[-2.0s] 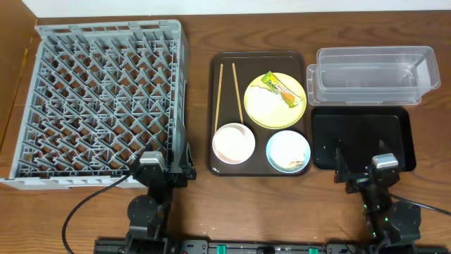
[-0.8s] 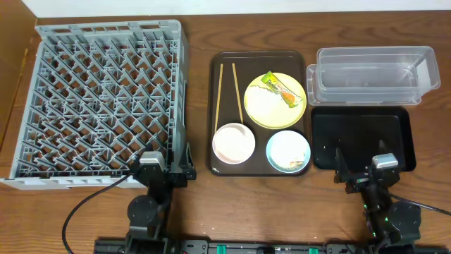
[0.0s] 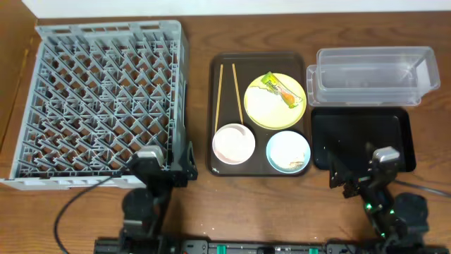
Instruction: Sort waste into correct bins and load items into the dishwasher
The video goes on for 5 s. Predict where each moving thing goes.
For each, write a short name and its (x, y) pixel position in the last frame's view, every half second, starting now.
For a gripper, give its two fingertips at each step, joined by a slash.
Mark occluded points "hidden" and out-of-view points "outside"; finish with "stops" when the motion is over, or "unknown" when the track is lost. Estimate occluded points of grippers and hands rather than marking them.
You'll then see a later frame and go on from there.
yellow-green snack wrapper: (281, 89) (281, 89) (281, 89) (318, 66) (355, 43) hidden (378, 87) (378, 87) (378, 87) hidden (378, 87)
crumpled white napkin: (262, 101) (262, 101) (262, 101) (262, 101) (262, 101) (262, 101) (262, 101) (266, 100) (292, 89) (334, 75) (336, 83)
left gripper: (141, 143)/(190, 141) (195, 116)/(199, 141) (204, 119)/(207, 141) stops
right gripper: (330, 151)/(369, 143) (331, 126)/(331, 102) (280, 111)/(276, 93) (312, 89)/(311, 76) (343, 67)/(347, 60) (333, 83)/(333, 68) (272, 106)/(267, 88) (265, 108)/(260, 94) (291, 96)/(290, 88) (323, 89)/(325, 79) (280, 140)/(281, 123)

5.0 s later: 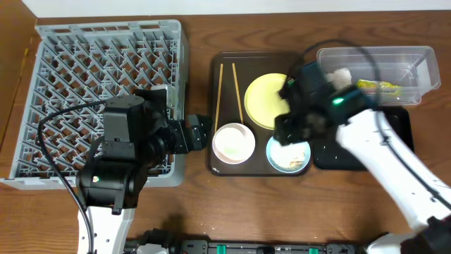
light blue bowl: (288, 151) (288, 151) (289, 144) (319, 131) (343, 122) (343, 122) (341, 122) (338, 120) (335, 119) (312, 133) (285, 144)
rice and food scraps: (288, 152) (288, 152) (289, 145) (323, 146) (350, 146) (350, 144) stops
right gripper: (280, 140)/(281, 123) (266, 155)/(276, 149) (268, 147)/(273, 143) (308, 132)/(310, 129) (340, 121)/(339, 117) (340, 122)/(339, 119) (339, 121)/(338, 118) (336, 119)/(335, 115) (333, 116)/(332, 113) (304, 134)/(305, 131) (268, 154)/(274, 148)

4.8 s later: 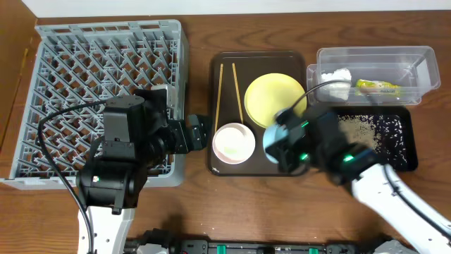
white cup: (233, 143) (233, 143) (233, 143) (230, 144) (255, 103) (257, 106) (250, 118) (246, 116) (245, 110) (237, 111) (182, 127)
left gripper: (206, 119)/(209, 141) (206, 119)/(209, 141) (200, 121)/(205, 143) (192, 123)/(199, 143) (231, 106)/(230, 116) (242, 111)/(246, 119) (240, 111)/(246, 124) (239, 111)/(246, 124) (239, 110)/(246, 122) (230, 112)/(237, 122) (180, 119)/(188, 138)
right gripper: (268, 151)/(272, 147) (268, 158)/(276, 151) (250, 149)/(260, 143) (241, 145)/(247, 142) (267, 99)/(267, 95) (276, 98)/(275, 92) (268, 106)/(266, 96) (264, 106)/(262, 95) (266, 104)/(264, 93) (271, 108)/(269, 94) (264, 126)/(263, 115)

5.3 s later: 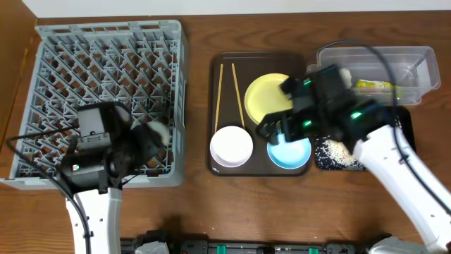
white cup: (152, 135) hidden (101, 164) hidden hidden hidden hidden hidden hidden hidden hidden
left gripper: (153, 123)/(162, 147) (106, 133)/(103, 161) (109, 134)/(104, 162) (171, 133)/(169, 151) (204, 132)/(204, 145) (204, 132)/(204, 145) (204, 132)/(204, 145) (204, 132)/(204, 144) (206, 129)/(206, 143) (207, 127)/(207, 142) (214, 114)/(215, 128)
right gripper: (261, 135)/(259, 126) (264, 152)/(256, 137) (264, 152)/(256, 137) (254, 134)/(248, 117) (250, 129)/(245, 112) (258, 138)/(252, 120) (308, 146)/(300, 116) (328, 150)/(370, 140) (329, 153)/(371, 139) (330, 156)/(372, 139) (330, 157)/(372, 139)

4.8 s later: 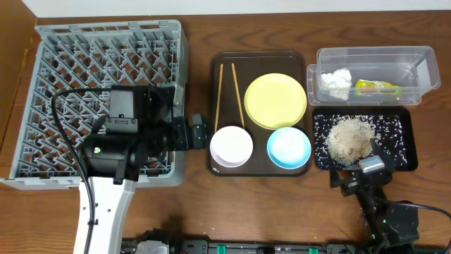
wooden chopstick: (237, 94) (237, 94) (237, 94) (236, 95) (233, 94) (223, 91) (168, 83) (170, 100) stops
left gripper: (210, 124)/(210, 140) (221, 98)/(226, 109) (226, 97)/(238, 99) (230, 100)/(241, 102) (231, 100)/(235, 100) (221, 93)/(225, 94) (166, 86)/(170, 86) (164, 96)/(176, 97) (214, 90)/(227, 92) (219, 96)/(225, 97) (222, 100)/(226, 101)

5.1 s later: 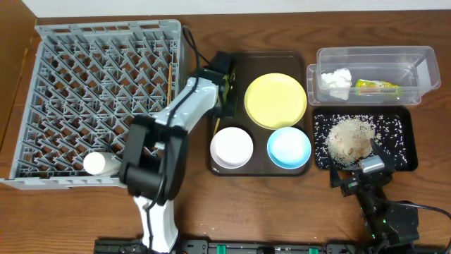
light blue bowl: (289, 148) (289, 148) (289, 148) (289, 148) (289, 148) (289, 148) (289, 148) (288, 148) (288, 148) (288, 148) (273, 123)
wooden chopstick: (223, 105) (223, 105) (223, 105) (225, 103) (208, 102) (171, 110) hidden hidden (168, 102) stops
left gripper: (222, 101)/(226, 102) (180, 87)/(185, 88) (218, 95)/(230, 97) (223, 99)/(230, 100) (207, 96)/(211, 97) (170, 96)/(174, 96) (179, 100)/(190, 102) (219, 114)/(230, 118) (264, 131)/(273, 137) (270, 135)/(274, 138) (252, 117)/(256, 119)

